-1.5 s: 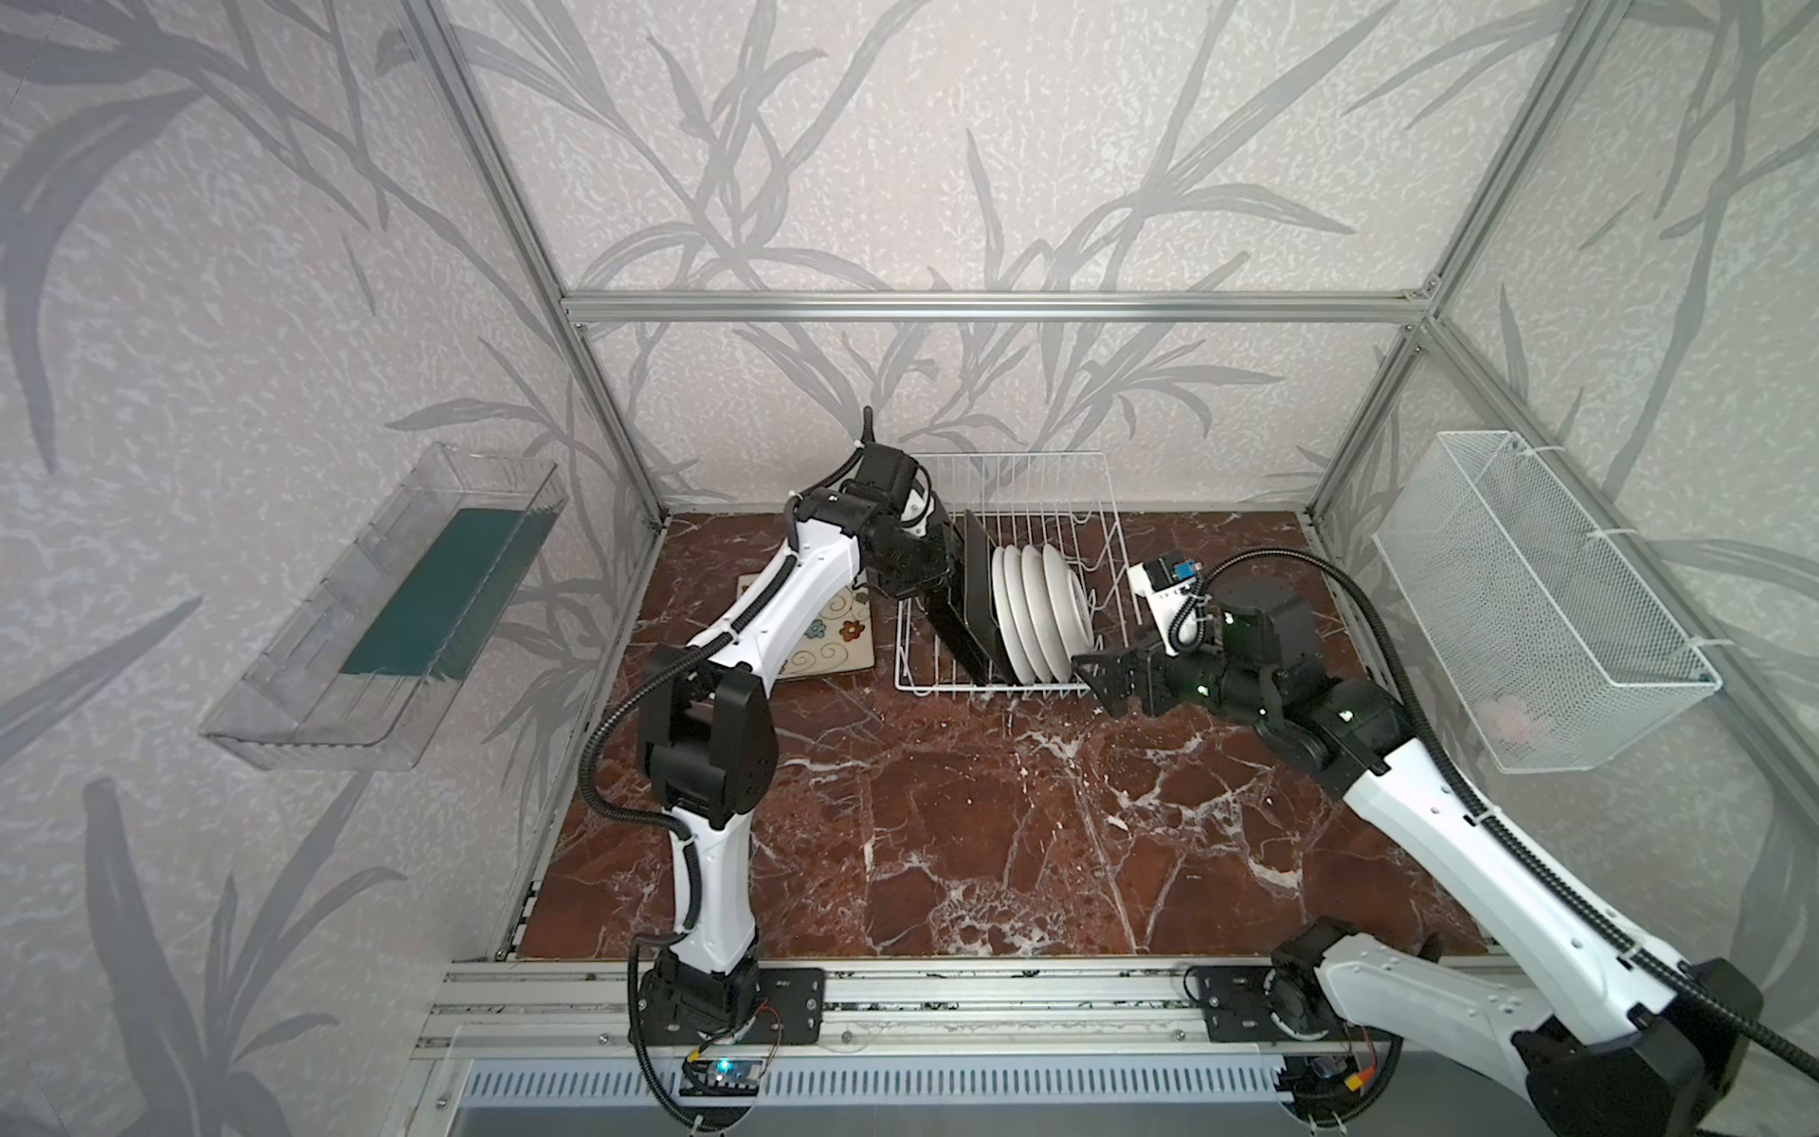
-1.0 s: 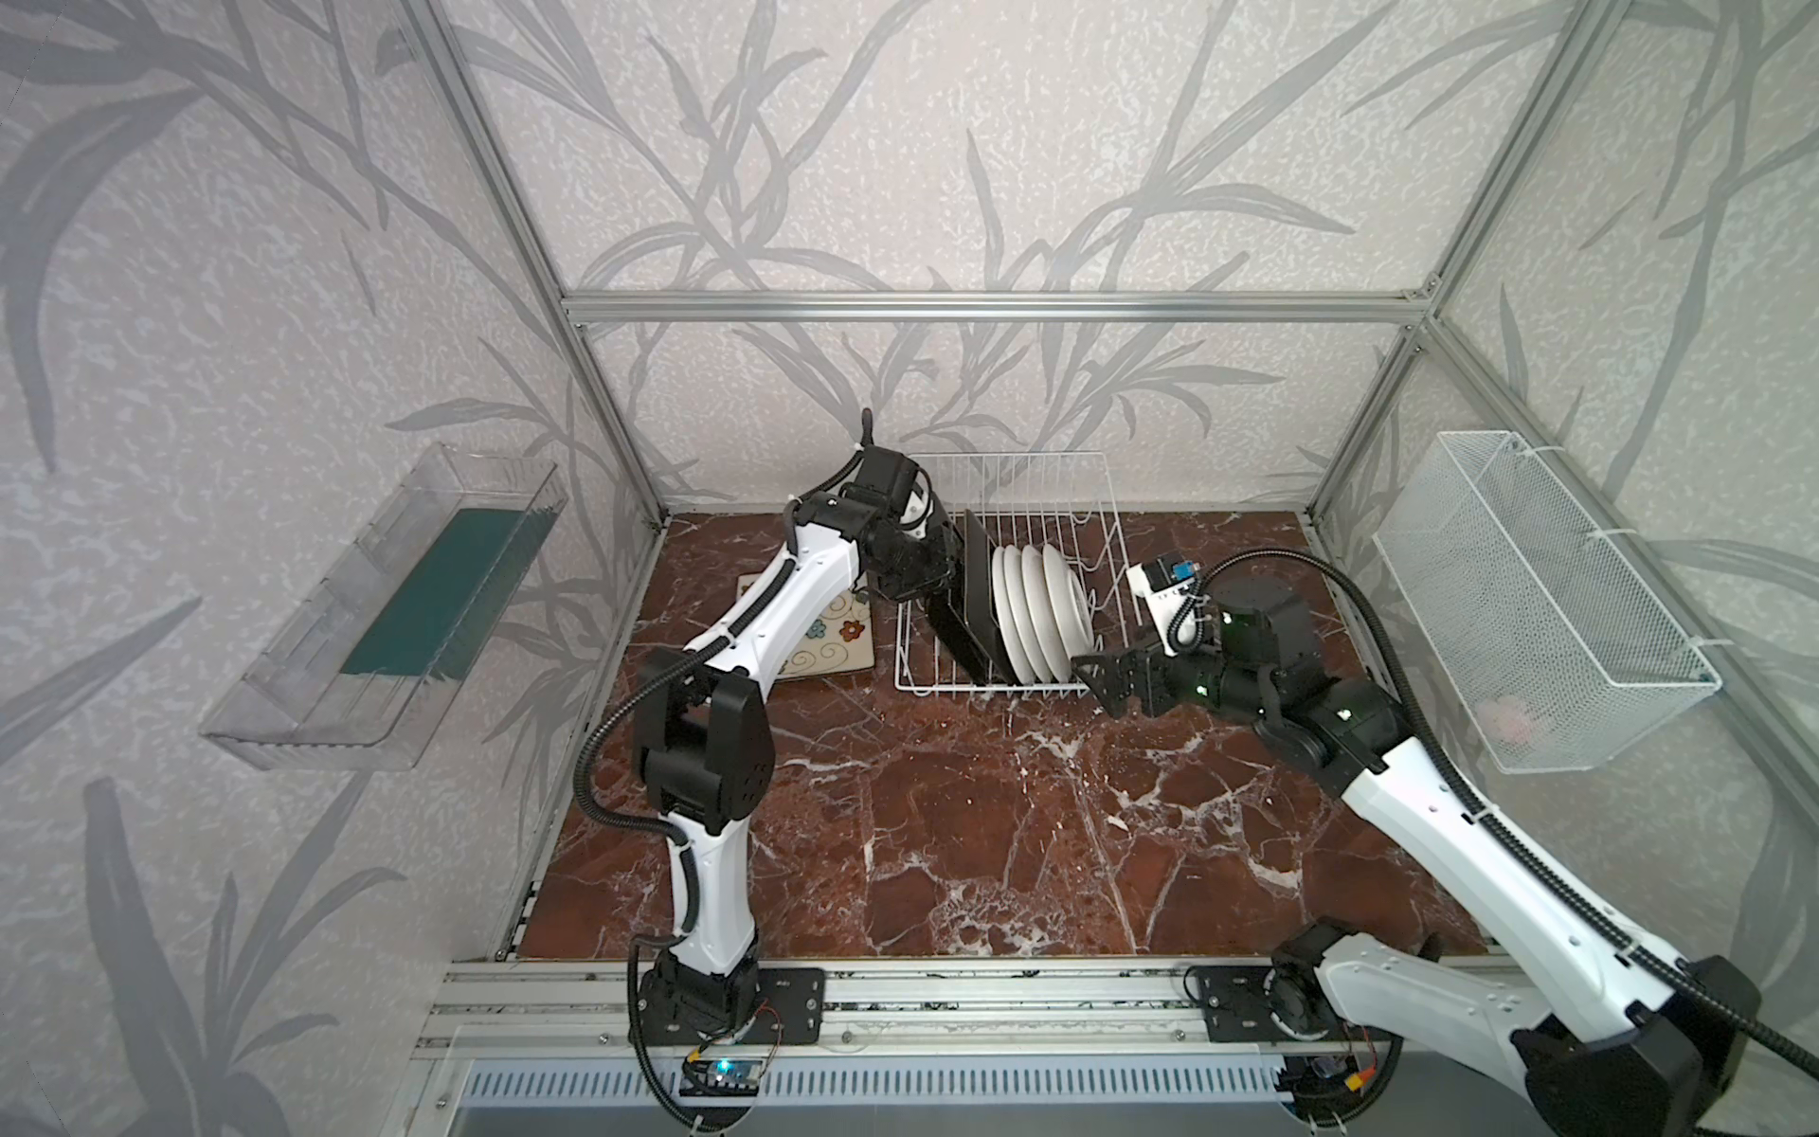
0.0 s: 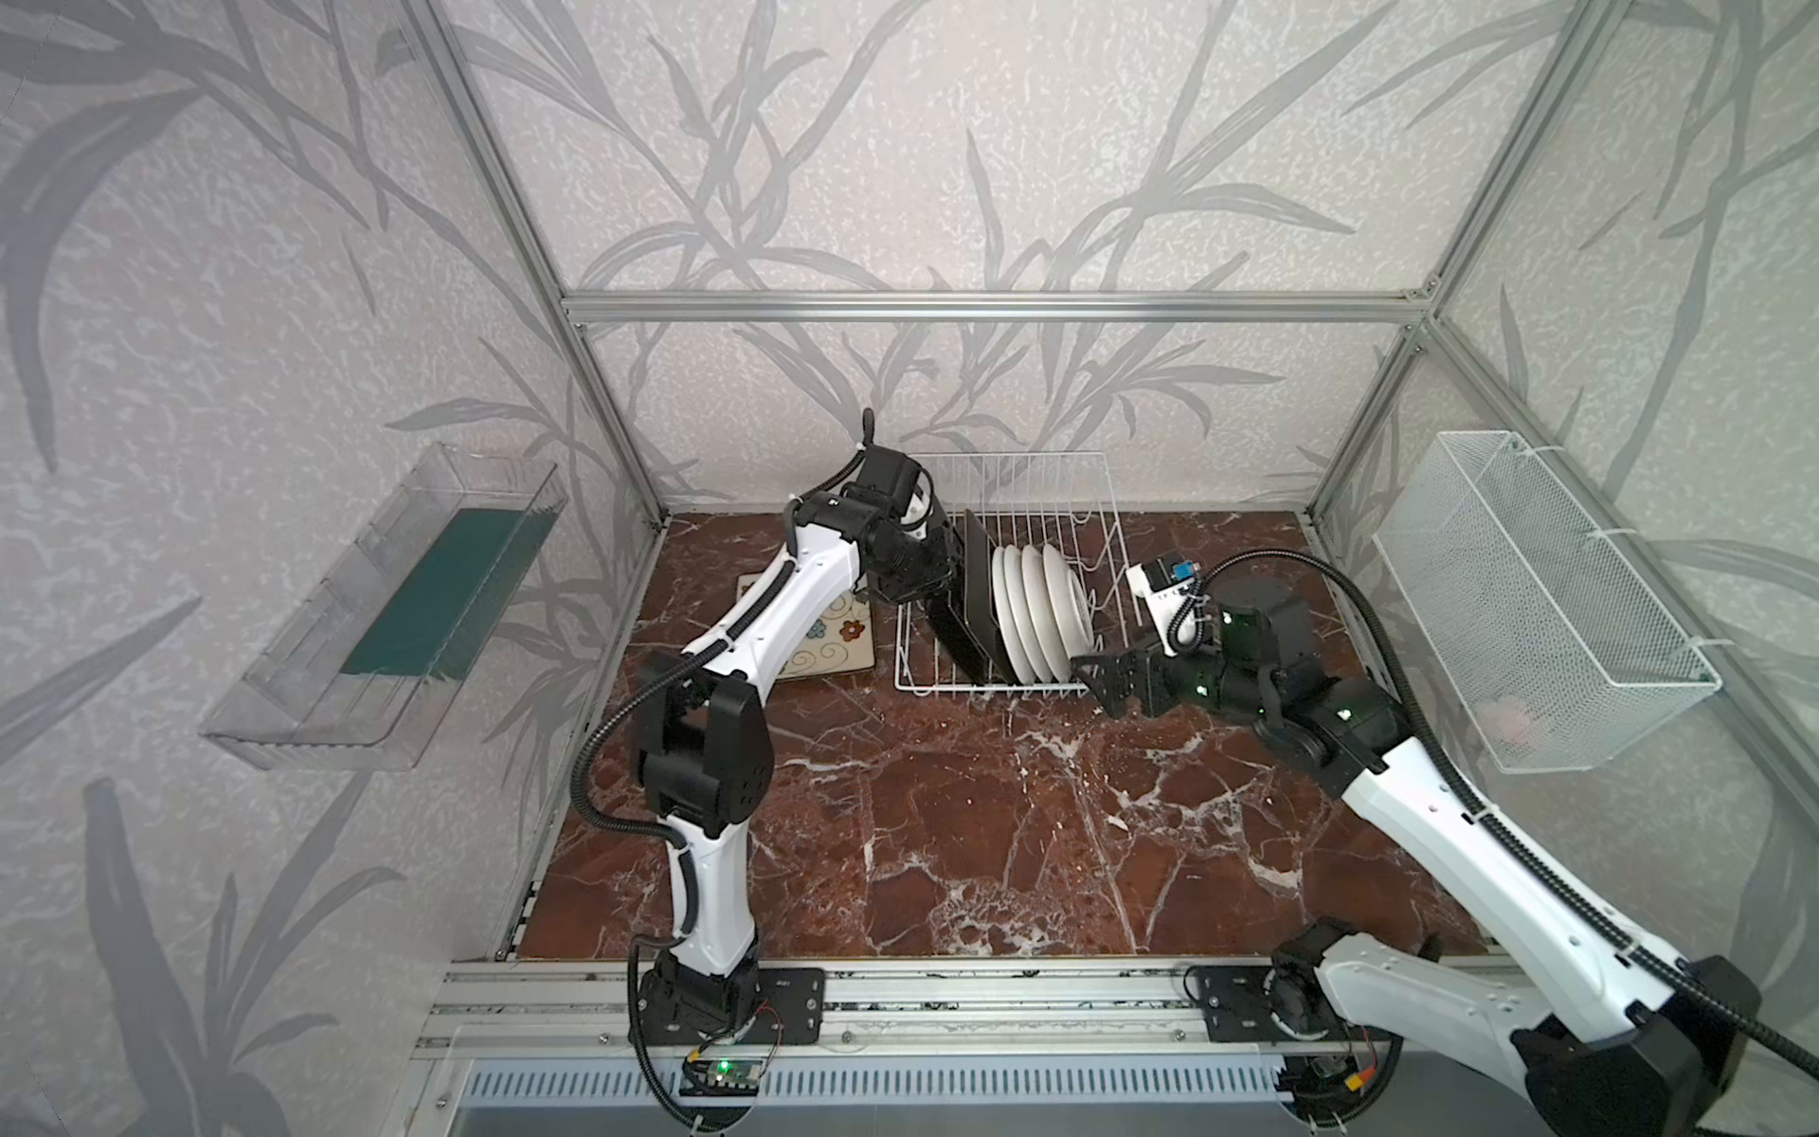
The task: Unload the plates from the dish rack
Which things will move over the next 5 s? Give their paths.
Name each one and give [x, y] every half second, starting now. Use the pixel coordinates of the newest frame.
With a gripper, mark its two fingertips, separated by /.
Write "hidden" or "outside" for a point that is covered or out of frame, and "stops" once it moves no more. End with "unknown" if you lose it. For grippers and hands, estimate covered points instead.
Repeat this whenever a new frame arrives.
square floral plate: [949, 597] [942, 576] [935, 554] [903, 525] [886, 501] [902, 496] [932, 500] [960, 500] [981, 516] [992, 531] [996, 540]
robot's left gripper: [952, 584]/[959, 581] [943, 566]/[950, 563] [929, 540]/[936, 537] [901, 526]/[909, 524] [866, 511]/[875, 512] [887, 523]/[895, 526] [918, 531]/[925, 538] [929, 539]/[934, 548] [953, 554]/[956, 563] [962, 559]/[964, 568] [970, 571]/[971, 580]
robot's right gripper: [1072, 664]/[1130, 636] [1071, 665]/[1130, 636] [1070, 665]/[1129, 637] [1071, 660]/[1129, 632] [1064, 636]/[1121, 610] [1072, 586]/[1130, 573] [1079, 541]/[1122, 565] [1079, 514]/[1114, 554] [1090, 500]/[1123, 546] [1068, 507]/[1094, 554] [1051, 511]/[1064, 545]

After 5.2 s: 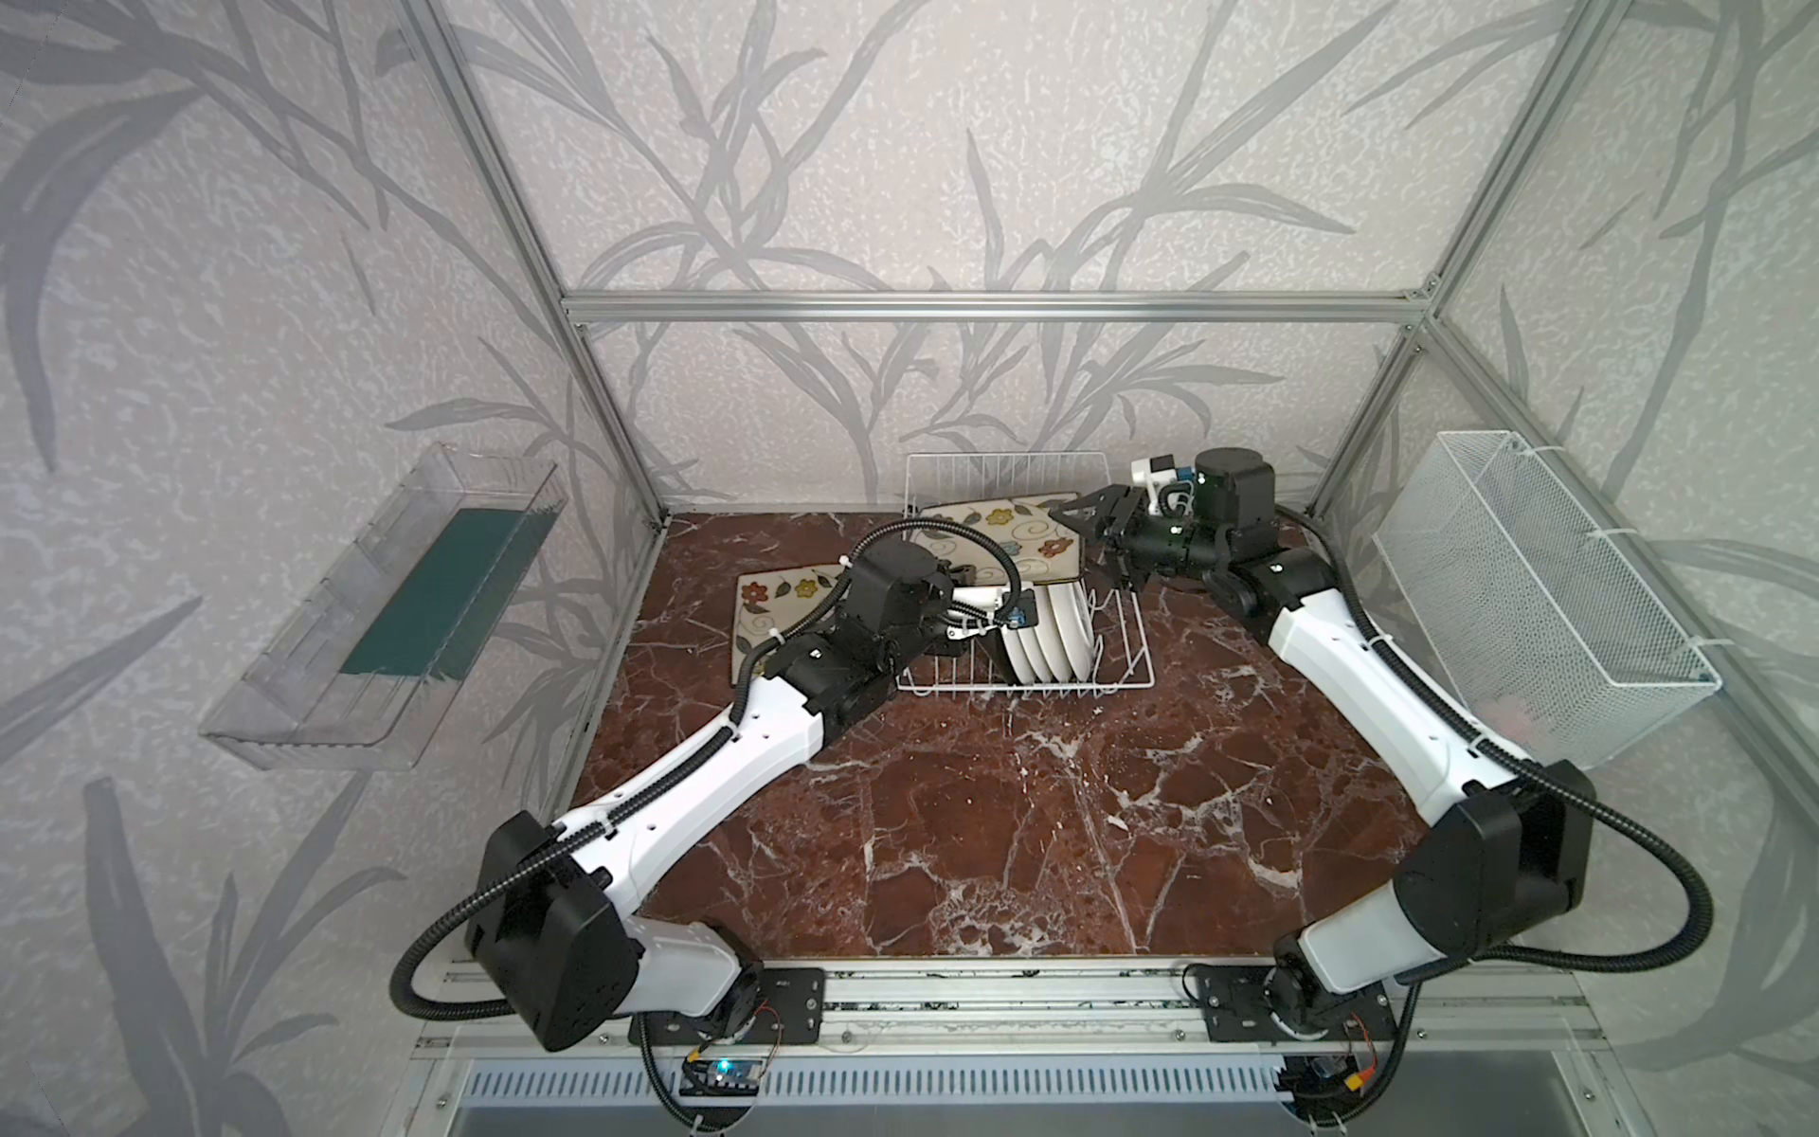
square floral plate: [998, 543] [999, 544] [1000, 545] [999, 543] [998, 538] [1006, 529] [1024, 517] [1027, 517] [1028, 517] [1024, 517] [1013, 524]
robot's left gripper: [972, 571]/[974, 580] [977, 570]/[978, 579] [974, 576]/[975, 585] [971, 574]/[972, 582] [968, 539]/[977, 574] [959, 517]/[983, 586] [928, 507]/[969, 578] [844, 483]/[915, 530] [873, 493]/[927, 496] [919, 506]/[954, 490] [938, 517]/[964, 500]

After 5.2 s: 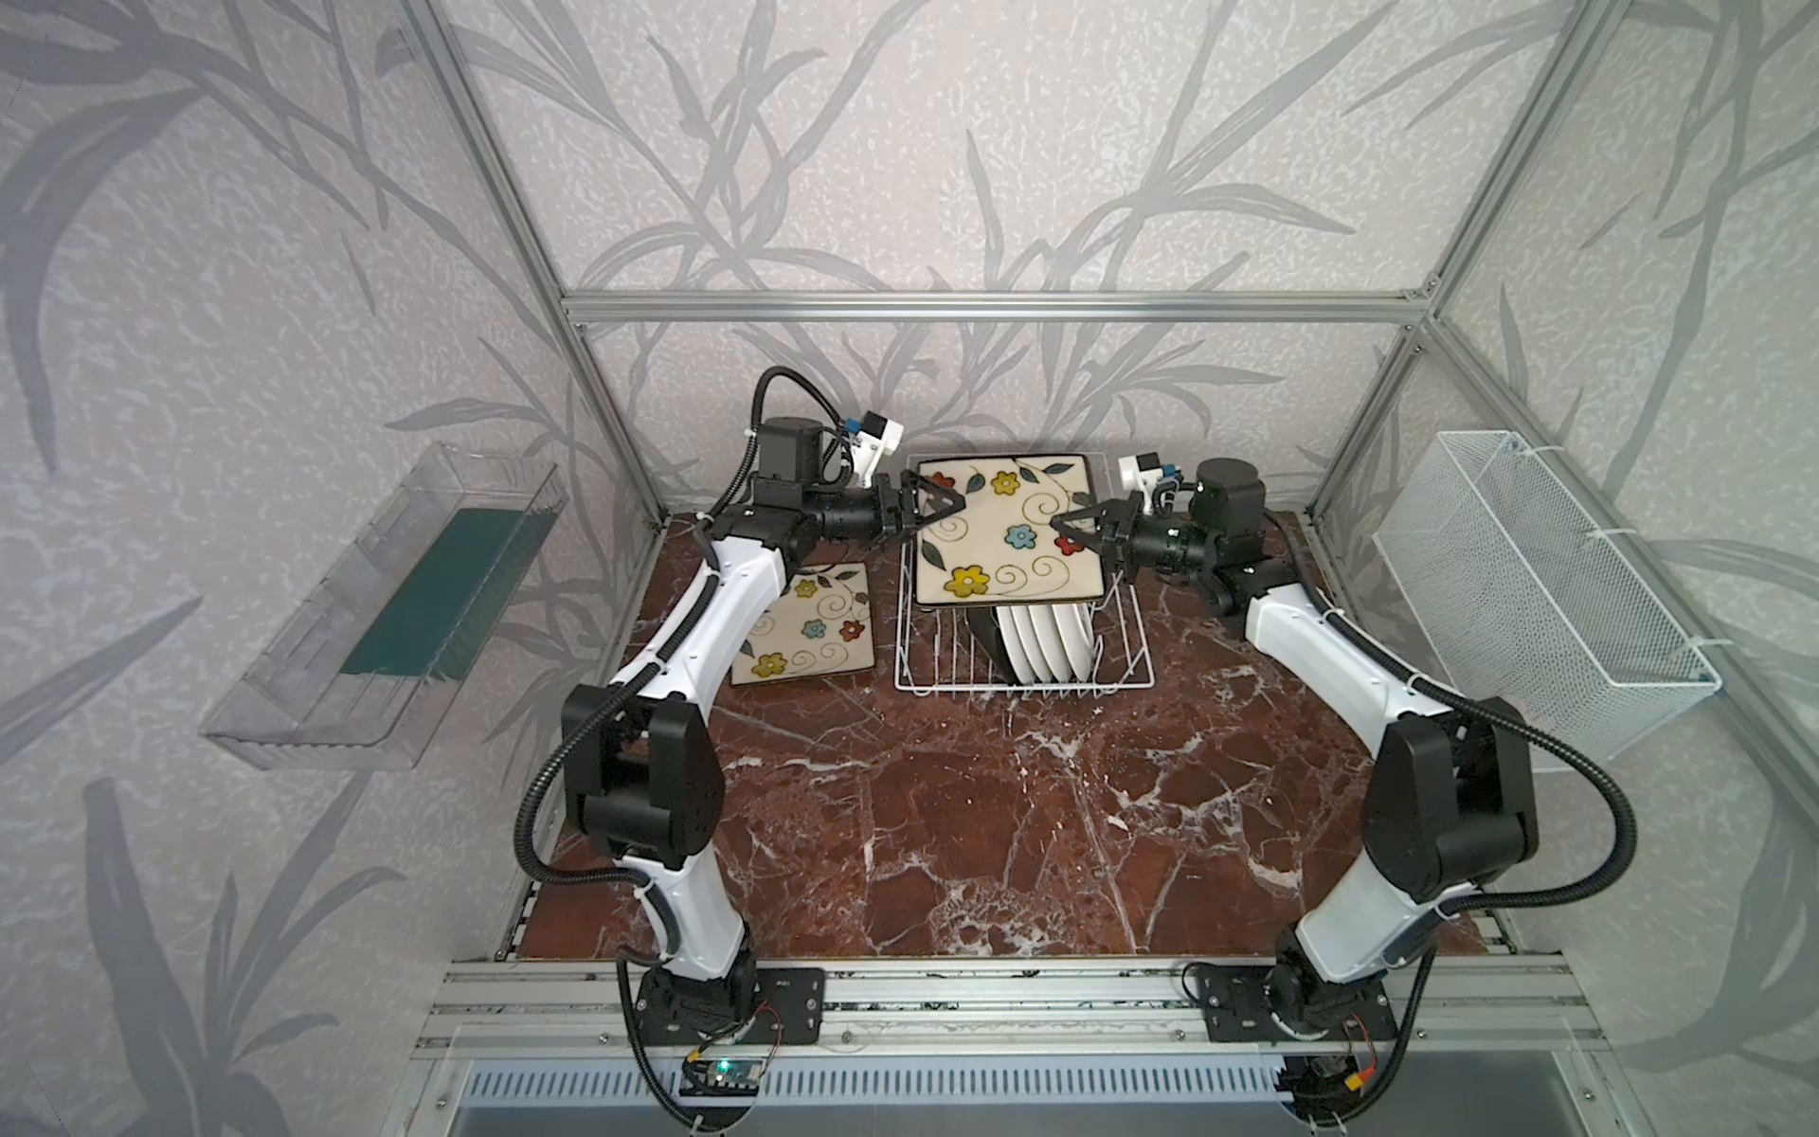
square floral plate: [1006, 529] [1009, 517] [1009, 512] [1006, 512] [1006, 512] [1006, 512] [1006, 514] [1006, 512] [992, 521] [935, 511] [834, 515]
robot's left gripper: [943, 520]/[965, 503] [954, 516]/[969, 501] [961, 516]/[970, 503] [961, 517]/[969, 508] [963, 517]/[967, 510] [962, 516]/[964, 513] [962, 517]/[964, 514] [962, 514]/[963, 511] [950, 522]/[953, 518] [892, 509]/[897, 506] [796, 518]/[802, 515]
robot's right gripper: [1052, 519]/[1054, 525] [1052, 507]/[1053, 513] [1051, 502]/[1052, 507] [1050, 505]/[1052, 509] [1050, 503]/[1051, 507] [1050, 503]/[1050, 507] [1049, 499]/[1051, 511] [1058, 494]/[1068, 522] [1078, 505]/[1104, 530] [1099, 536]/[1145, 527] [1046, 597]/[1096, 559]

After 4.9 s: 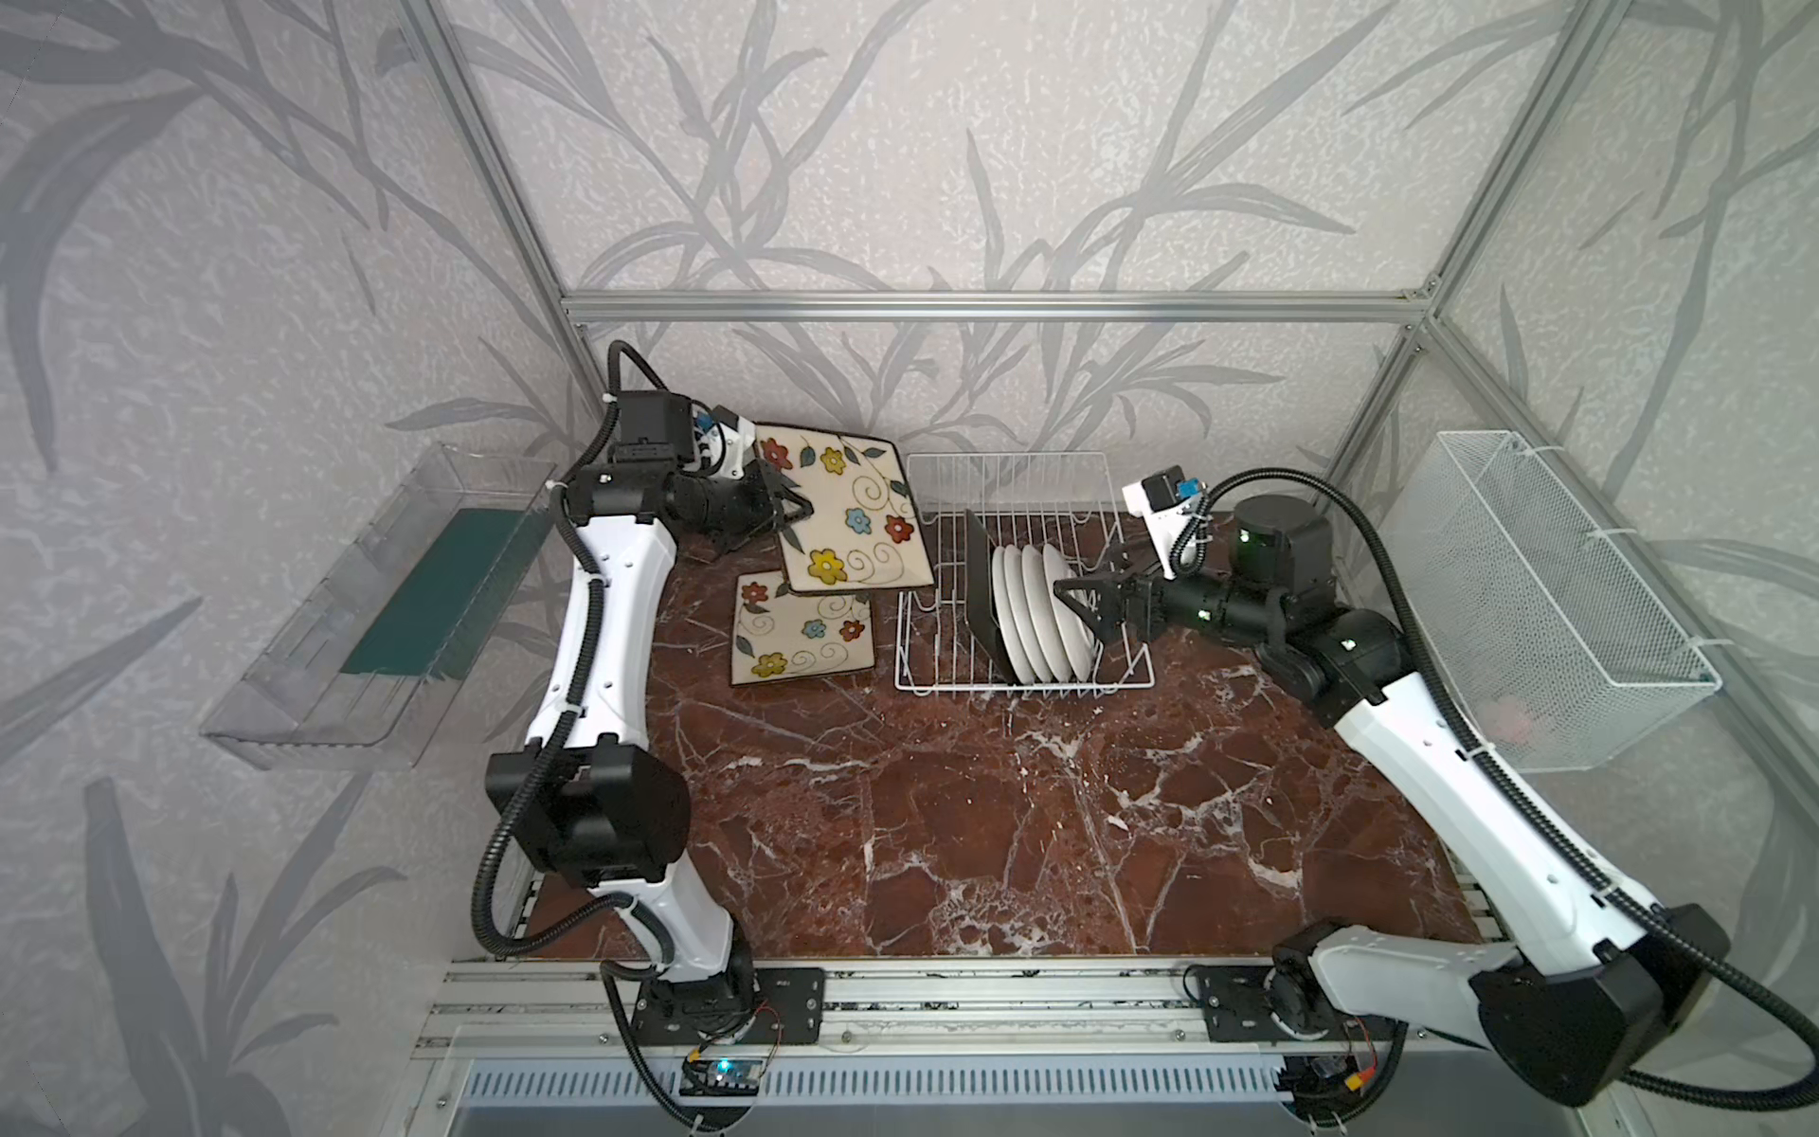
square floral plate: [841, 509] [803, 542] [790, 571] [787, 591] [794, 601] [796, 594] [796, 596] [797, 600] [797, 604] stops
robot's left gripper: [806, 511]/[811, 508] [768, 546]/[775, 542] [749, 575]/[757, 572] [752, 590]/[758, 588] [759, 598]/[765, 595] [757, 586]/[762, 582] [760, 590]/[764, 587] [763, 596]/[766, 593] [759, 601]/[764, 596] [752, 616]/[765, 604] [739, 617]/[756, 603]
robot's right gripper: [1055, 588]/[1106, 555] [1029, 615]/[1078, 570] [1020, 619]/[1068, 573] [995, 638]/[1040, 588] stops

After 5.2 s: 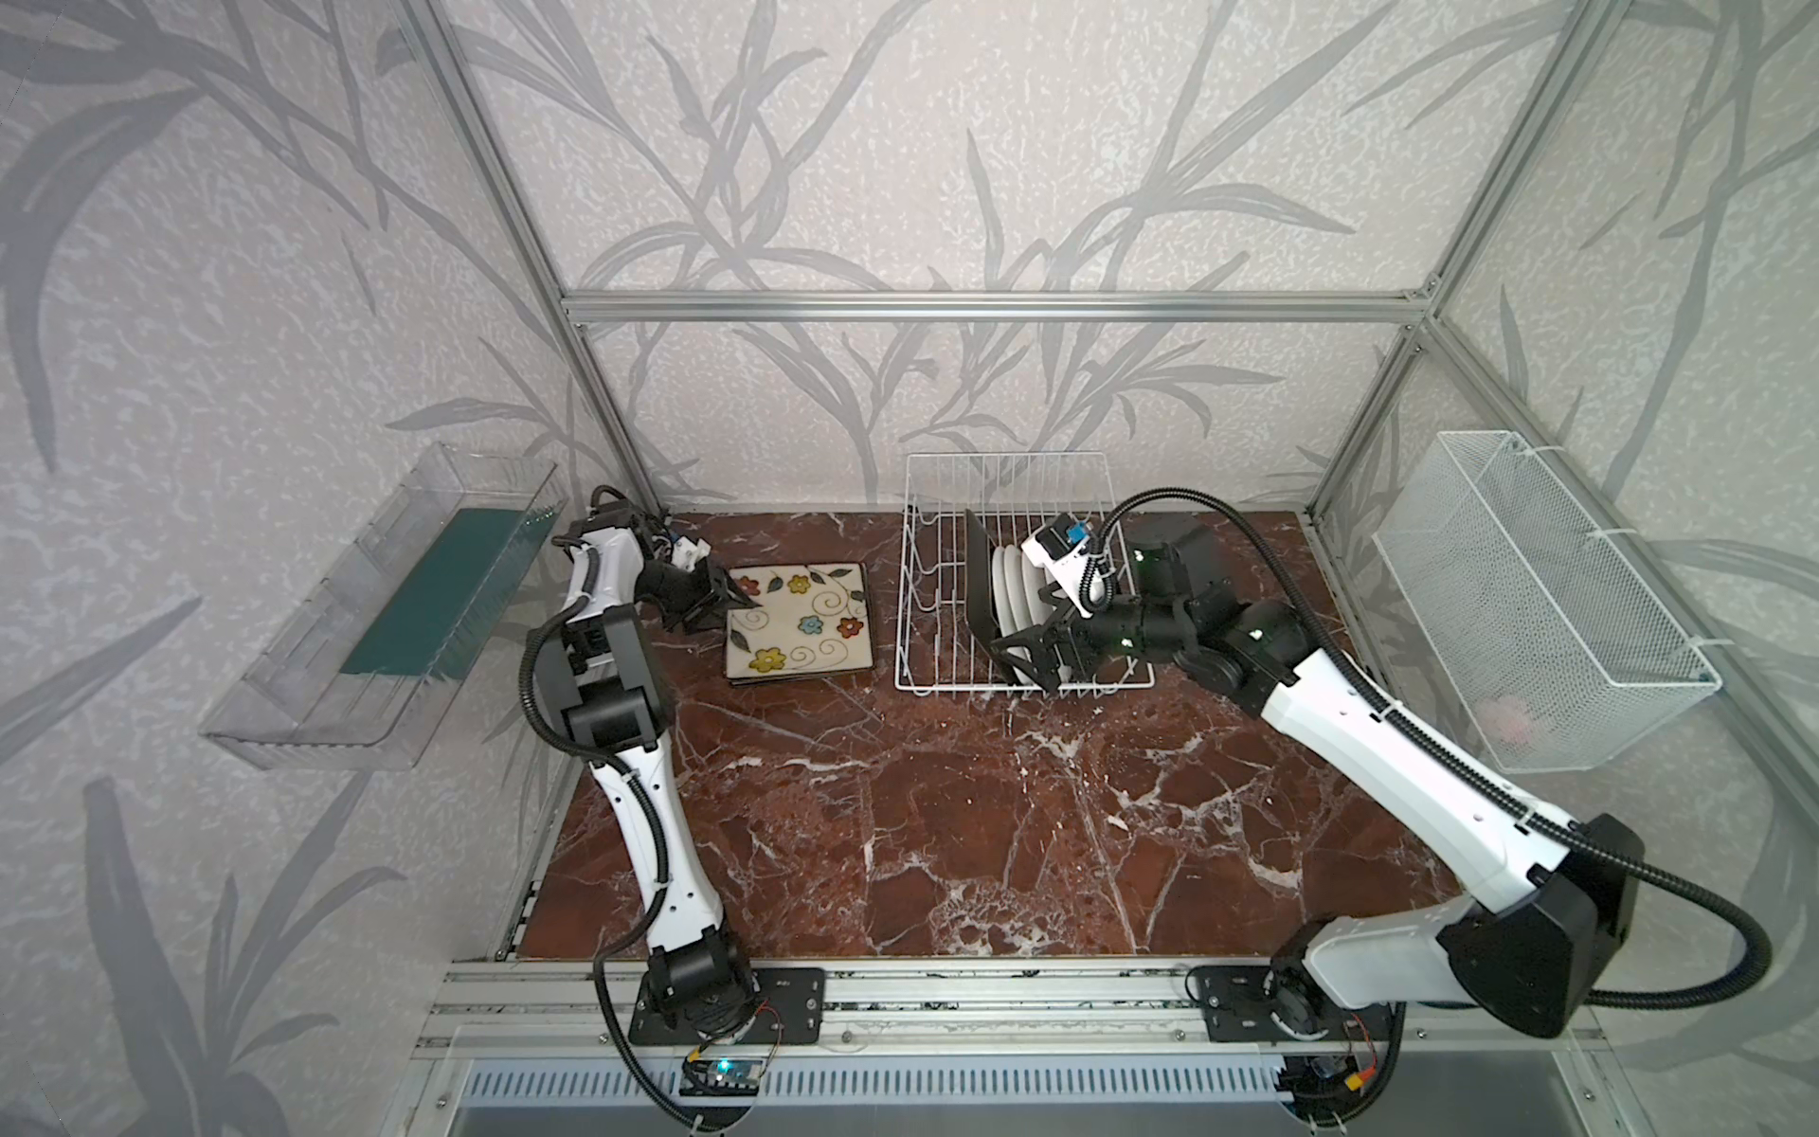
robot's left gripper: [734, 619]/[754, 603] [720, 629]/[753, 605] [719, 610]/[759, 585] [779, 586]/[823, 568] [824, 552]/[870, 538] [882, 553]/[929, 543] [938, 583]/[981, 578] [959, 585]/[987, 582] [970, 584]/[990, 581] [985, 584]/[994, 582] [989, 583]/[996, 582]
robot's right gripper: [994, 648]/[1038, 597] [994, 648]/[1038, 597] [998, 644]/[1045, 594] [1017, 642]/[1069, 592] [1039, 652]/[1095, 602] [1052, 653]/[1113, 609] stops

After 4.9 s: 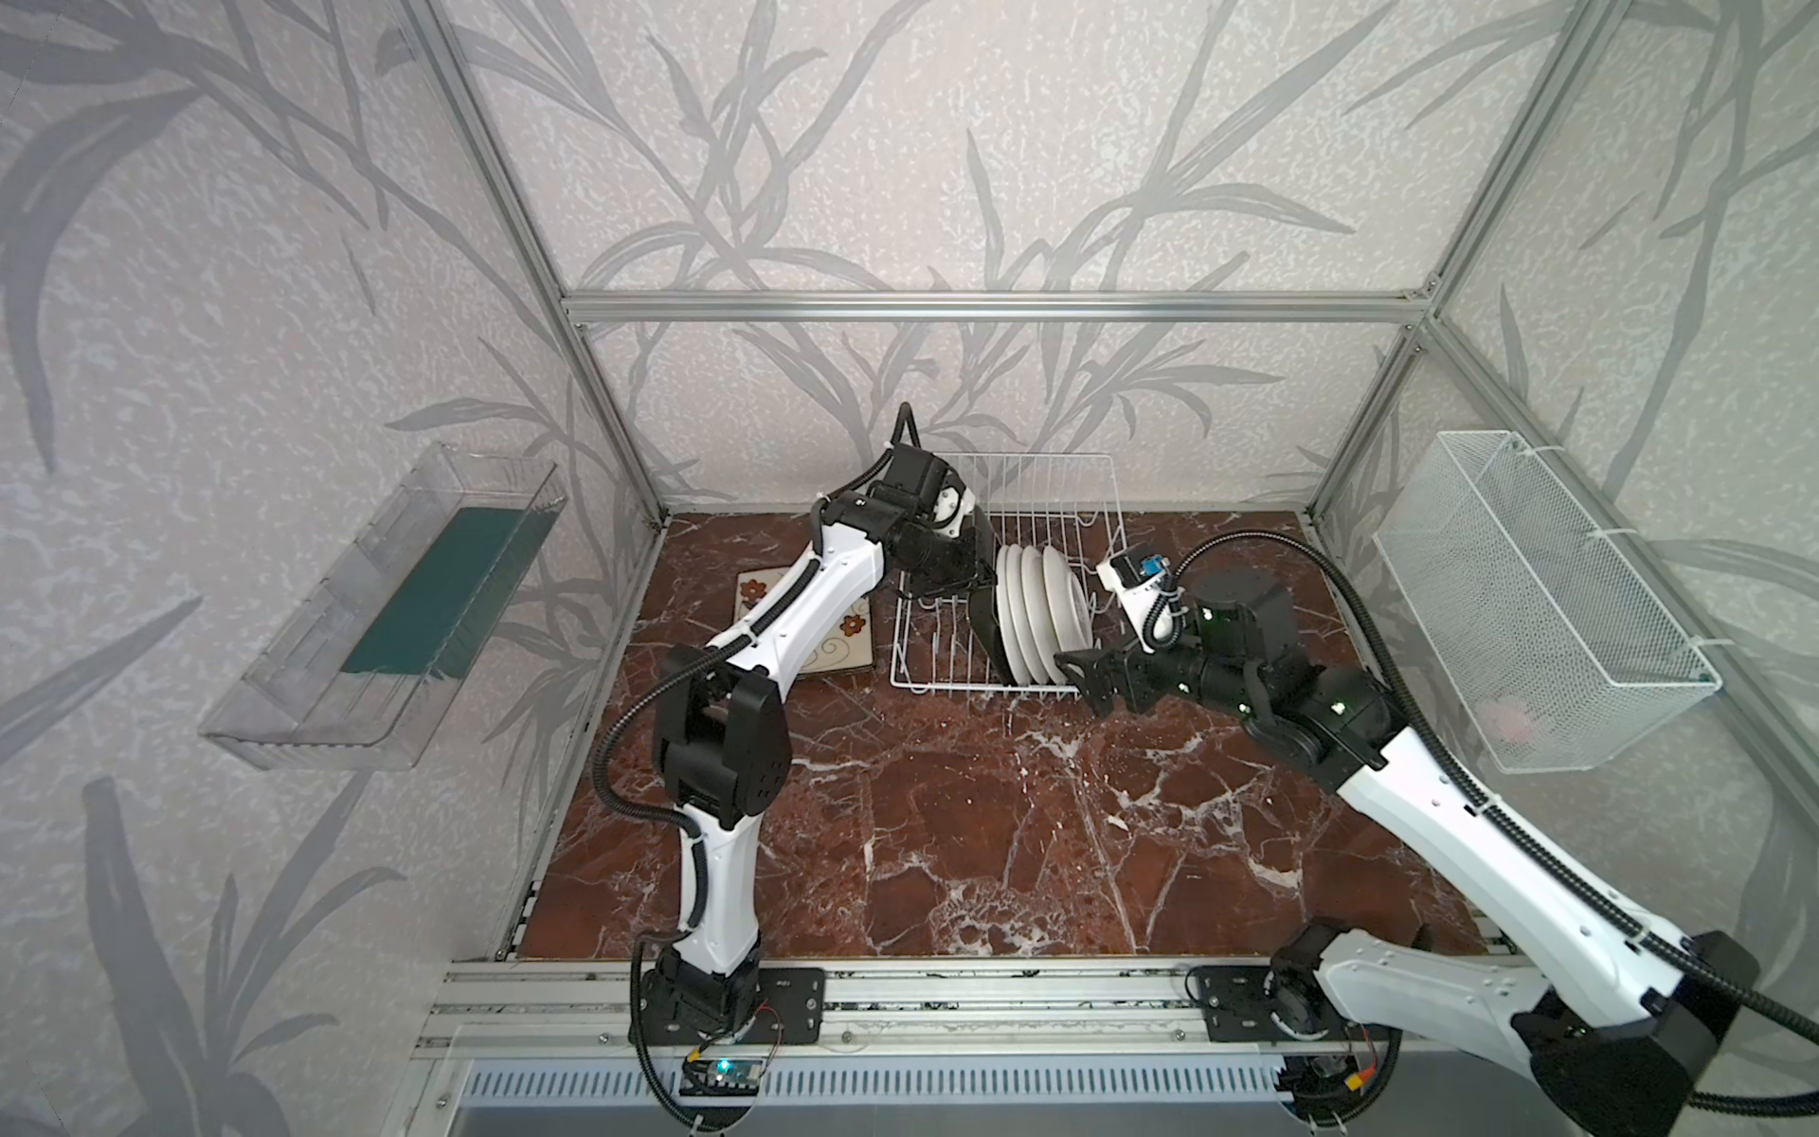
square black plate: [986, 594] [986, 594] [985, 592] [979, 584] [970, 578] [961, 571] [951, 549] [941, 529] [932, 509] [951, 521] [964, 527]
robot's left gripper: [989, 584]/[995, 582] [991, 582]/[996, 581] [988, 580]/[993, 578] [985, 564]/[989, 563] [980, 559]/[984, 557] [960, 544]/[965, 543] [946, 532]/[950, 531] [934, 522]/[938, 523] [927, 523]/[931, 525] [945, 541]/[948, 546] [947, 552]/[949, 556]
robot's right gripper: [1058, 659]/[1119, 615] [1058, 659]/[1119, 615] [1058, 659]/[1119, 615] [1058, 659]/[1119, 615] [1058, 659]/[1119, 615] [1058, 658]/[1120, 615] [1058, 657]/[1120, 615] [1058, 648]/[1121, 610] [1101, 593]/[1162, 593] [1105, 547]/[1146, 583] [1097, 521]/[1128, 566]

